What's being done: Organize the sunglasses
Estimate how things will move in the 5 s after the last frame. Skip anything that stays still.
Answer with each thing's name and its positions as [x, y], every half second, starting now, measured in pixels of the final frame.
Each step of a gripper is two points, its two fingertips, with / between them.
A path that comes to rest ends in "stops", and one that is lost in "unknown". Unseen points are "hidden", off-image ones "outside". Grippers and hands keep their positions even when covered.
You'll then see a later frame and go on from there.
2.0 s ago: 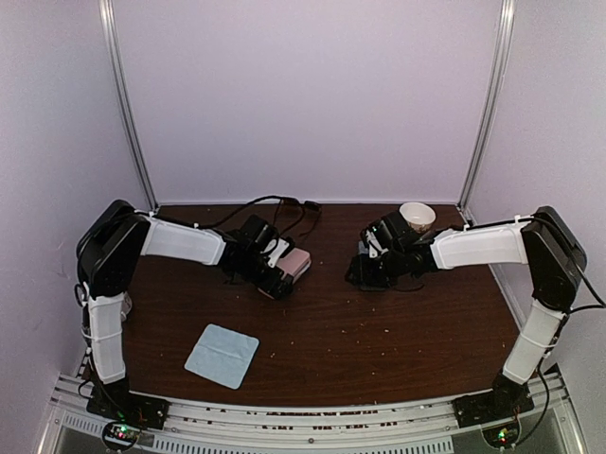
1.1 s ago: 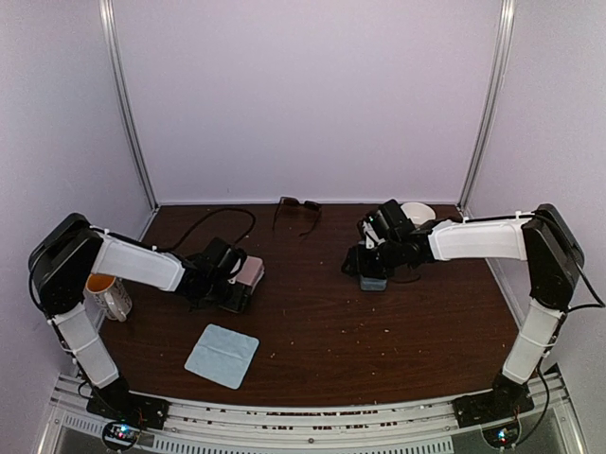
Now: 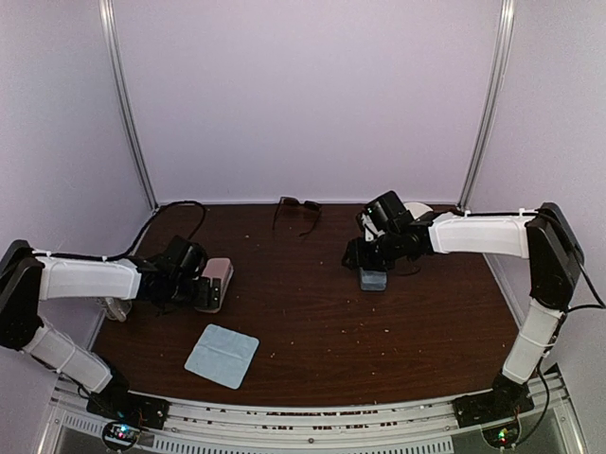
brown sunglasses: [297, 214] [297, 214] [297, 214] [297, 214] [297, 214] [297, 214] [297, 214] [298, 214] [303, 212] [299, 205] [307, 237]
robot's left gripper: [185, 291]/[218, 293] [166, 268]/[202, 270] [169, 269]/[204, 274] [218, 242]/[249, 249] [256, 203]/[281, 204] [262, 224]/[282, 223] [269, 229]/[283, 225] [277, 230]/[286, 223] [281, 229]/[284, 226] [283, 232]/[283, 231] [276, 251]/[277, 251]
robot's right gripper: [344, 262]/[362, 264] [342, 233]/[361, 235] [319, 213]/[338, 217] [309, 213]/[327, 221] [316, 226]/[331, 237] [323, 208]/[337, 219] [323, 221]/[336, 233] [323, 216]/[335, 229] [324, 215]/[336, 228] [324, 217]/[336, 229] [328, 218]/[341, 230]

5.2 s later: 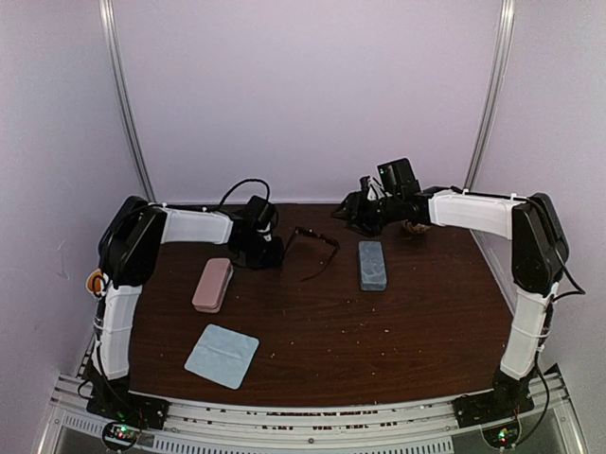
brown sunglasses: [311, 250] [301, 271] [292, 278] stops
robot's left gripper: [280, 265]/[281, 265] [260, 284]/[261, 284] [255, 288]/[259, 288] [251, 279]/[266, 281] [231, 256]/[262, 262] [215, 257]/[251, 264] [215, 260]/[250, 268] [216, 261]/[250, 269] [215, 260]/[249, 268] [222, 260]/[255, 268] [222, 267]/[255, 275]
robot's right gripper: [333, 214]/[346, 225] [342, 219]/[358, 228] [356, 225]/[374, 232] [367, 230]/[387, 235] [367, 247]/[399, 248] [356, 264]/[390, 261] [357, 272]/[388, 267] [362, 272]/[385, 268] [354, 245]/[374, 244] [352, 250]/[385, 246] [357, 275]/[391, 267]

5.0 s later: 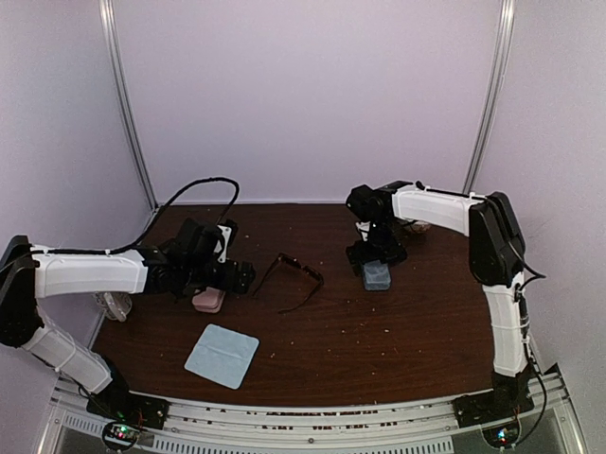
blue-gray glasses case with teal lining: [374, 265] [370, 265] [361, 259] [336, 241] [311, 206] [300, 194] [298, 199] [296, 206] [297, 226] [298, 256] [299, 268]
robot's left gripper: [222, 266]/[255, 275] [222, 268]/[255, 276] [225, 266]/[258, 274] [245, 257]/[275, 266] [276, 219]/[295, 227] [292, 203]/[293, 207] [294, 191]/[292, 194] [295, 192]/[294, 192] [293, 211]/[293, 212] [294, 241]/[299, 244] [295, 252]/[303, 258]
robot's right gripper: [357, 274]/[391, 265] [361, 283]/[386, 277] [354, 278]/[379, 274] [335, 264]/[353, 261] [304, 238]/[312, 238] [304, 224]/[307, 223] [303, 233]/[307, 229] [303, 240]/[306, 235] [305, 247]/[314, 239] [304, 244]/[318, 235] [302, 256]/[314, 246]

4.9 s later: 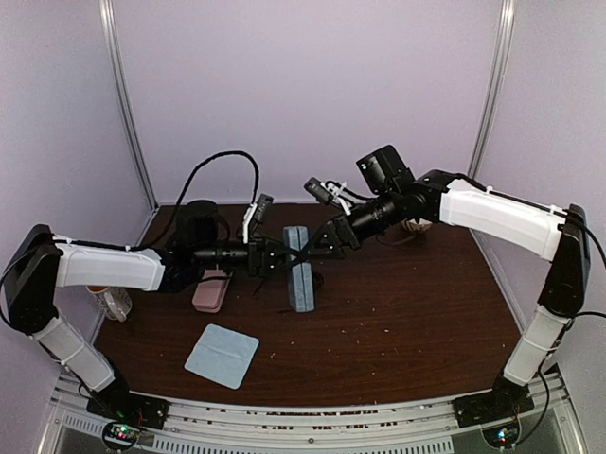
blue-gray glasses case with teal lining: [299, 269] [299, 267] [299, 265] [299, 263] [298, 261] [301, 259] [309, 260] [309, 262] [317, 262] [319, 269] [319, 270]
robot's left gripper: [295, 251]/[302, 257] [295, 250]/[302, 256] [296, 250]/[303, 255] [295, 247]/[303, 251] [293, 245]/[300, 248] [291, 244]/[300, 247] [294, 248]/[300, 250] [294, 250]/[300, 252] [302, 250]/[310, 253] [308, 255]/[318, 257] [306, 257]/[319, 260]
robot's right gripper: [302, 255]/[314, 245] [301, 257]/[314, 247] [300, 270]/[312, 259] [302, 269]/[314, 258] [302, 265]/[315, 256] [303, 264]/[316, 256] [319, 259]/[336, 253] [319, 261]/[336, 255] [327, 260]/[344, 255] [329, 248]/[347, 247] [333, 247]/[352, 246]

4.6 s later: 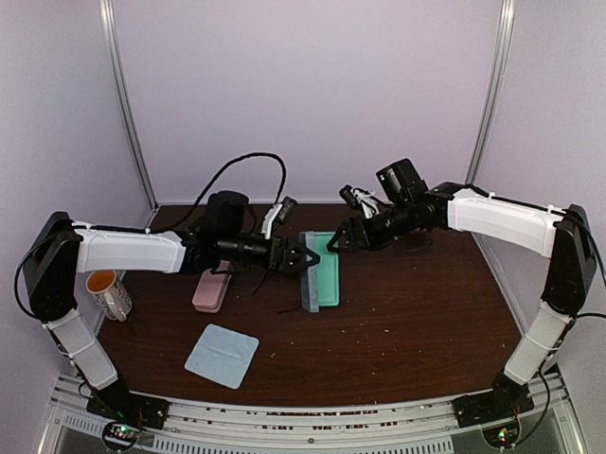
blue-gray glasses case with teal lining: [319, 270] [319, 270] [320, 270] [321, 273] [326, 279] [342, 288] [347, 295] [341, 297] [334, 294] stops
robot's left gripper: [307, 257]/[318, 260] [307, 255]/[319, 258] [309, 255]/[322, 258] [310, 260]/[322, 262] [314, 265]/[326, 268] [317, 263]/[331, 269] [297, 251]/[317, 259] [280, 264]/[301, 274] [275, 266]/[297, 276] [267, 265]/[291, 275] [262, 268]/[286, 279]
robot's right gripper: [329, 248]/[348, 247] [334, 246]/[352, 246] [328, 257]/[338, 258] [334, 261]/[336, 261] [342, 268]/[343, 268] [351, 275]/[353, 275] [369, 295]/[371, 296] [359, 300]/[361, 301] [352, 292]/[356, 296] [349, 285]/[357, 292] [360, 281]/[376, 289]

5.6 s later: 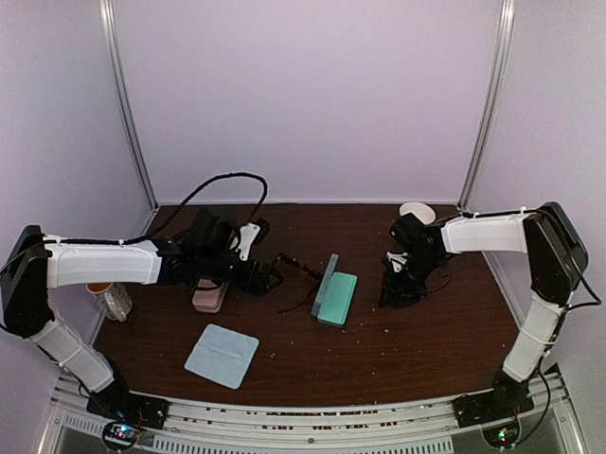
brown sunglasses: [292, 278] [292, 278] [281, 272] stops
blue-gray glasses case with teal lining: [334, 292] [332, 292] [317, 283] stops
robot's left gripper: [257, 269]/[281, 280] [250, 270]/[274, 282] [242, 276]/[266, 288] [228, 279]/[254, 291] [211, 286]/[238, 296] [197, 295]/[224, 303] [178, 309]/[205, 311] [171, 313]/[195, 313] [167, 310]/[190, 309] stops
robot's right gripper: [380, 306]/[391, 307] [349, 308]/[353, 308] [330, 302]/[333, 302] [332, 292]/[336, 292] [333, 232]/[345, 228] [299, 241]/[327, 217] [263, 348]/[270, 316] [257, 373]/[260, 347] [241, 386]/[238, 360] [232, 404]/[227, 379] [232, 395]/[229, 376]

